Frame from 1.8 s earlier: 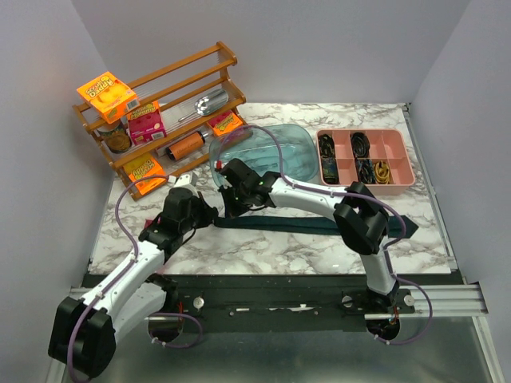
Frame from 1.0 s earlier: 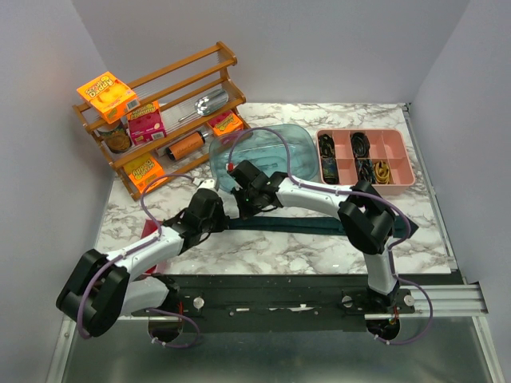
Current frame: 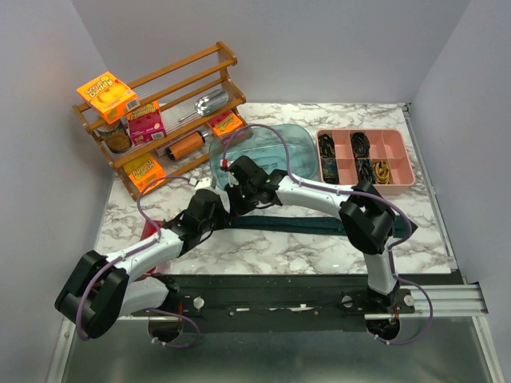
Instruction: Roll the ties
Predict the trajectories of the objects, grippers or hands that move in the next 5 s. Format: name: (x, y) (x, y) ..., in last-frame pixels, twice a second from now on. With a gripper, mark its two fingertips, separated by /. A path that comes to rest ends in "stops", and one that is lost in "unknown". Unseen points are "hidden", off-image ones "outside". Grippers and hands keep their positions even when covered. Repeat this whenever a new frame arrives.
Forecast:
dark green tie: (319, 225) (317, 225) (315, 225) (315, 225) (315, 225) (314, 225) (312, 225) (311, 225) (313, 225) (313, 225) (306, 224)
robot's left gripper: (230, 216)/(230, 216) (229, 219)/(229, 219) (215, 212)/(225, 209) (205, 223)/(216, 218) (213, 223)/(218, 220) (216, 220)/(216, 220) (215, 217)/(215, 217) (217, 214)/(217, 214) (224, 213)/(224, 213) (224, 213)/(224, 213) (209, 212)/(209, 212)

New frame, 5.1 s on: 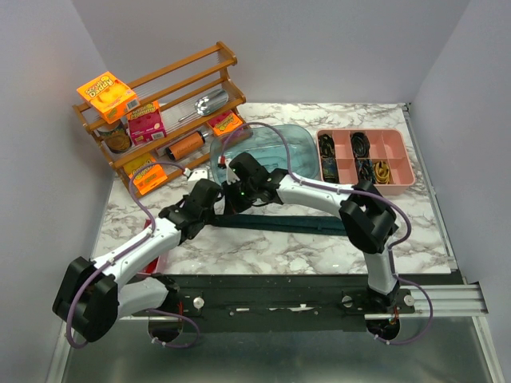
robot's left gripper: (208, 213)/(208, 213) (208, 216)/(208, 216) (219, 218)/(219, 218) (228, 221)/(233, 222) (231, 223)/(241, 225) (219, 212)/(236, 211) (208, 214)/(224, 210) (211, 222)/(225, 216) (218, 222)/(228, 218) (225, 220)/(226, 220) (225, 219)/(225, 219)
robot's right gripper: (226, 213)/(226, 213) (247, 206)/(247, 206) (251, 206)/(251, 206) (255, 208)/(255, 208) (255, 208)/(255, 208) (242, 208)/(242, 208) (230, 214)/(230, 214) (233, 218)/(233, 218) stops

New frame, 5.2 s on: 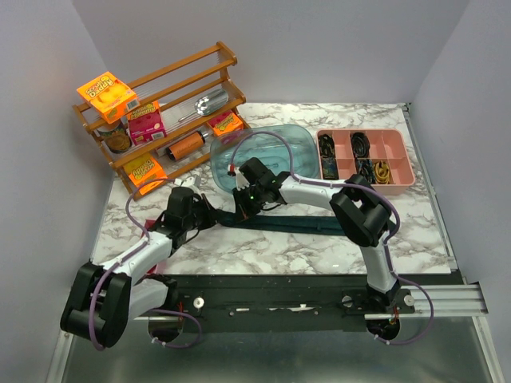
dark green tie: (307, 224) (308, 224) (308, 224) (305, 224) (301, 225) (296, 225) (298, 225) stops
robot's left gripper: (223, 215)/(223, 215) (228, 213)/(228, 213) (224, 214)/(224, 214) (225, 215)/(225, 215) (222, 215)/(222, 215) (216, 214)/(216, 214) (219, 220)/(219, 220) (226, 221)/(232, 223) (228, 221)/(243, 224) (208, 209)/(228, 206) (205, 218)/(221, 211)
robot's right gripper: (237, 220)/(237, 220) (237, 221)/(237, 221) (237, 220)/(237, 220) (229, 221)/(229, 221) (230, 219)/(230, 219) (241, 206)/(241, 206) (257, 203)/(257, 203) (259, 206)/(259, 206) (258, 206)/(258, 206) (247, 210)/(247, 210) (229, 221)/(229, 221)

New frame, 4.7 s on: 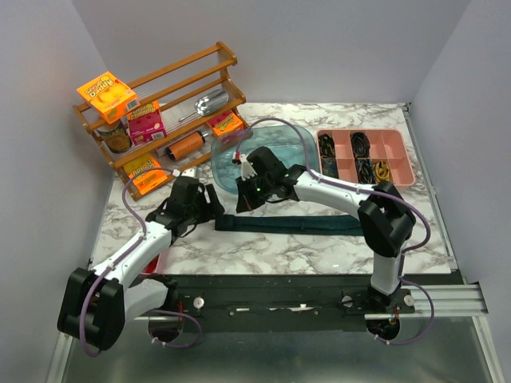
dark green tie: (301, 225) (301, 225) (301, 224) (300, 223) (300, 223) (299, 223) (298, 223) (298, 223) (297, 222) (283, 222) (275, 223)
robot's left gripper: (205, 214)/(223, 209) (207, 217)/(223, 210) (212, 222)/(225, 216) (220, 218)/(229, 214) (228, 215)/(228, 215) (224, 213)/(224, 213) (225, 210)/(225, 210) (228, 208)/(228, 208) (230, 209)/(230, 209) (215, 214)/(215, 214) (206, 219)/(206, 219)
robot's right gripper: (237, 211)/(237, 211) (230, 220)/(230, 220) (234, 218)/(234, 218) (236, 218)/(236, 218) (236, 219)/(236, 219) (237, 216)/(237, 216) (235, 213)/(235, 213) (234, 214)/(234, 214) (234, 215)/(234, 215) (234, 207)/(234, 207) (248, 199)/(248, 199)

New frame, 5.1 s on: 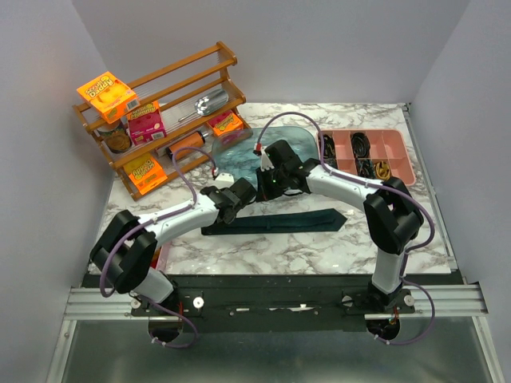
dark green tie: (275, 223) (280, 222) stops
robot's left gripper: (209, 221)/(209, 221) (221, 222)/(221, 222) (225, 220)/(237, 222) (228, 217)/(244, 218) (206, 210)/(224, 205) (208, 217)/(223, 210) (209, 220)/(224, 213) (211, 217)/(225, 211) (221, 218)/(224, 216) (222, 215)/(222, 215) (219, 213)/(219, 213)
robot's right gripper: (256, 200)/(256, 200) (258, 200)/(258, 200) (258, 200)/(258, 200) (257, 202)/(257, 202) (237, 208)/(237, 208) (231, 218)/(231, 218) (230, 214)/(230, 214) (232, 214)/(232, 214) stops

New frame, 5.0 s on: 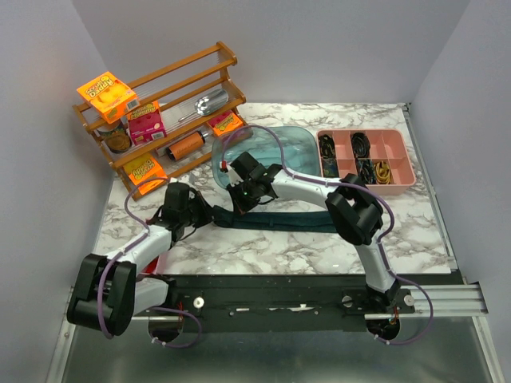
dark green tie: (283, 221) (283, 221) (279, 221) (276, 221) (272, 221) (274, 221) (277, 220) stops
robot's left gripper: (219, 214)/(219, 214) (223, 212)/(223, 212) (229, 211)/(229, 211) (225, 212)/(225, 212) (218, 216)/(218, 216) (220, 215)/(220, 215) (228, 216)/(231, 216) (231, 215)/(248, 219) (227, 209)/(246, 210) (208, 213)/(227, 206) (211, 220)/(226, 213)
robot's right gripper: (236, 215)/(236, 215) (234, 219)/(234, 219) (233, 219)/(233, 219) (235, 220)/(235, 220) (252, 199)/(252, 199) (263, 203)/(263, 203) (262, 203)/(262, 203) (262, 203)/(262, 203) (260, 205)/(260, 205) (237, 207)/(237, 207) (241, 214)/(241, 214)

